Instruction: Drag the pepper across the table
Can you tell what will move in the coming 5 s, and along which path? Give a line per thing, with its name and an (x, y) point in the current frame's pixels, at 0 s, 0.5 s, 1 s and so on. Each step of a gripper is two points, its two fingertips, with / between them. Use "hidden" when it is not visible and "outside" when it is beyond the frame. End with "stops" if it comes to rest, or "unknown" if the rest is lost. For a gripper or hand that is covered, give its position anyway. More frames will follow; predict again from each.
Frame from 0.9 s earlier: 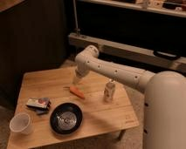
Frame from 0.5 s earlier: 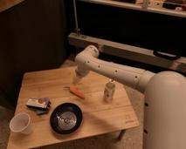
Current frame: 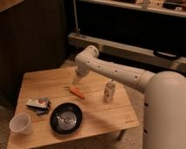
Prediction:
robot's right gripper: (85, 72)/(74, 84) (85, 72)/(74, 84) (85, 72)/(74, 84) (84, 72)/(74, 85) (83, 78)/(73, 91) (80, 83)/(70, 96) (82, 89)/(71, 102) (80, 88)/(73, 96) (78, 89)/(74, 94) (77, 87)/(73, 92) (77, 85)/(73, 90)

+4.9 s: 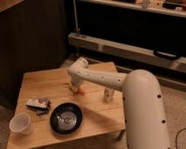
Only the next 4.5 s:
orange pepper: (76, 89) (74, 88) (71, 87) (67, 86) (61, 85) (56, 85) (52, 86) (48, 86) (44, 87) (41, 87)
robot's right gripper: (78, 85)/(74, 91) (75, 84)/(71, 89) (71, 83)/(68, 88) (67, 82)/(64, 88) (61, 82)/(59, 88) (56, 82)/(54, 88) (51, 82)/(49, 88) (48, 83)/(46, 89) (44, 84)/(42, 90) (40, 86)/(39, 92)

